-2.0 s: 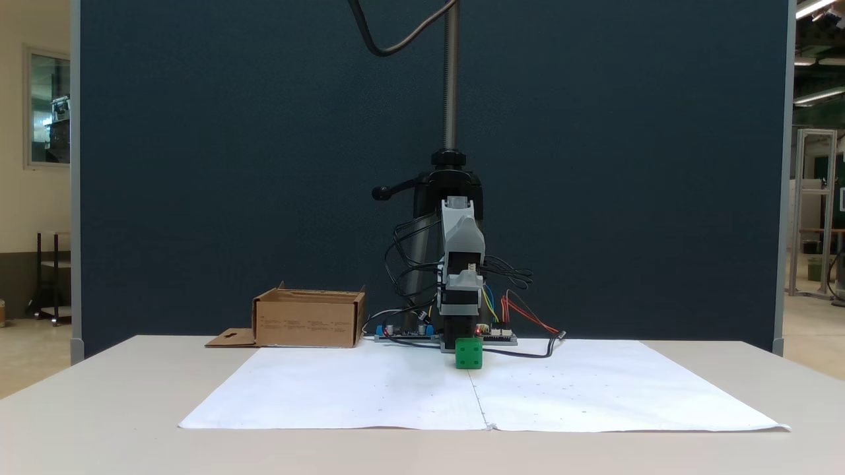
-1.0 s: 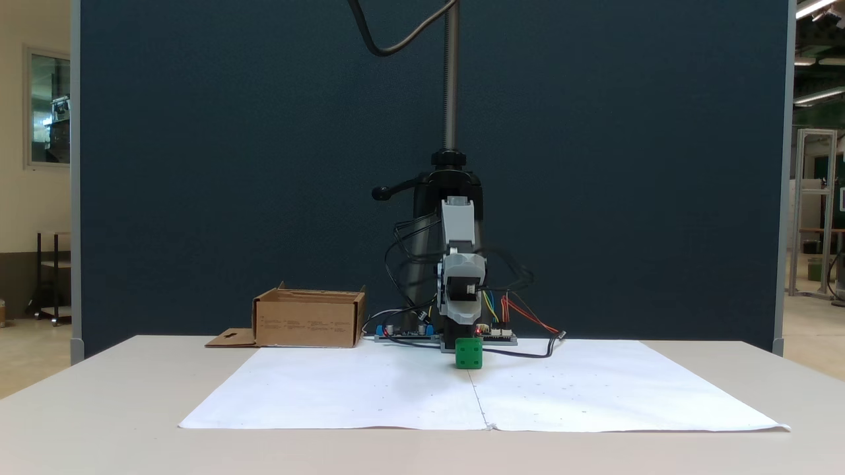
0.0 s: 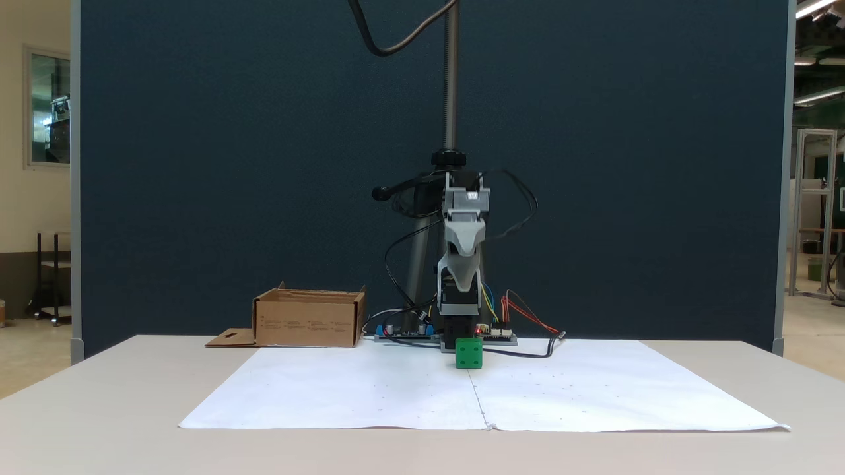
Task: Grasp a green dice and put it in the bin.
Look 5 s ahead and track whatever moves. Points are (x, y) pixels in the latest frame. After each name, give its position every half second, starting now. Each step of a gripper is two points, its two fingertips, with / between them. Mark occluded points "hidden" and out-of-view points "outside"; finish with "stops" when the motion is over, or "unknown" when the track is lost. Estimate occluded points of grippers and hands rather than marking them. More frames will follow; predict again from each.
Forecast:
grey robot gripper: (467, 253)/(465, 289) (465, 259)/(464, 285) (464, 273)/(464, 290) (465, 294)/(464, 301) (466, 314)/(465, 312) (463, 325)/(462, 321) (461, 331)/(460, 326) (463, 334)/(462, 330) (466, 347)/(465, 343) (466, 359)/(465, 354) (465, 366)/(465, 358)

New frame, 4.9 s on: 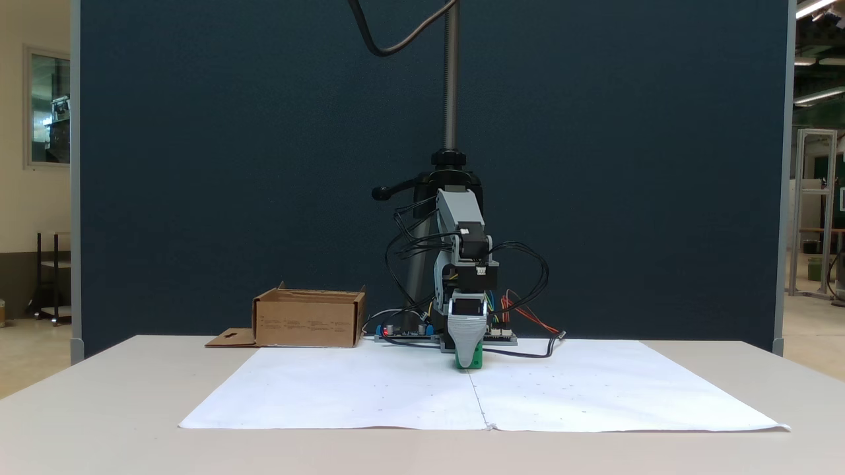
green dice: (469, 354) (469, 354) (469, 354) (469, 354) (467, 354) (411, 304) (355, 255) hidden hidden hidden hidden
grey robot gripper: (465, 365)/(465, 358) (466, 368)/(466, 359) (466, 368)/(466, 359) (464, 368)/(465, 359) (462, 367)/(464, 359) (397, 310)/(411, 315) (327, 254)/(355, 273) (300, 260)/(332, 278) (273, 265)/(309, 284) (309, 202)/(335, 235) (444, 179)/(446, 193)

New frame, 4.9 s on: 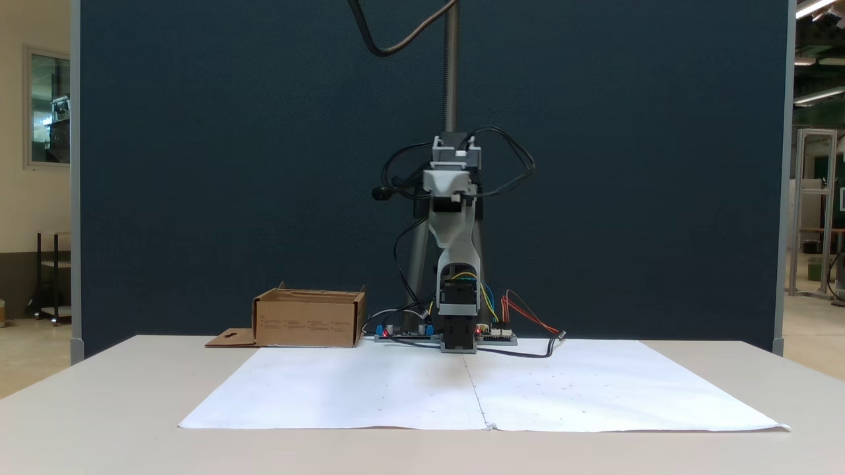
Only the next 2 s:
grey robot gripper: (440, 181)/(442, 195) (459, 172)/(459, 183) (464, 243)/(464, 251) (469, 315)/(468, 318) (472, 265)/(472, 270)

